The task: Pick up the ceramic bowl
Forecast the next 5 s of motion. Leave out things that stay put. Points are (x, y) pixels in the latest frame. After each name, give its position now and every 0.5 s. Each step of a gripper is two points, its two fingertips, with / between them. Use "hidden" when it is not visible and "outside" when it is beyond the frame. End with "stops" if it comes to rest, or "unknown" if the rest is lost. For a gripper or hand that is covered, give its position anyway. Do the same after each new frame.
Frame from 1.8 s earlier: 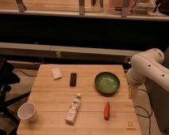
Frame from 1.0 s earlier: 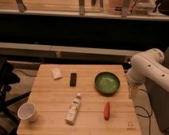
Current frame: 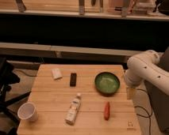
robot's right gripper: (127, 99)/(121, 80) (127, 98)/(120, 80) (125, 98)/(117, 80) (124, 99)/(115, 82) (124, 100)/(114, 83) (123, 100)/(112, 84) (122, 100)/(111, 85) (121, 100)/(110, 85) (121, 100)/(109, 86) stops

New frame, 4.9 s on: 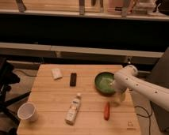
robot's right gripper: (121, 101)/(109, 87) (121, 101)/(110, 87) (122, 101)/(110, 87) (122, 101)/(111, 88) (123, 102)/(111, 88) (123, 102)/(112, 88) (124, 102)/(112, 88) (125, 102)/(113, 89) (125, 102)/(113, 89) (124, 101)/(114, 90) (122, 97)/(118, 94)

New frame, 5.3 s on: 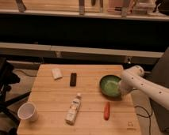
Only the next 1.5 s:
green ceramic bowl: (112, 86) (111, 84) (112, 82) (112, 81)
robot's right gripper: (121, 95)/(120, 94) (122, 90)/(121, 90) (122, 88)/(122, 87) (123, 87)/(122, 86)

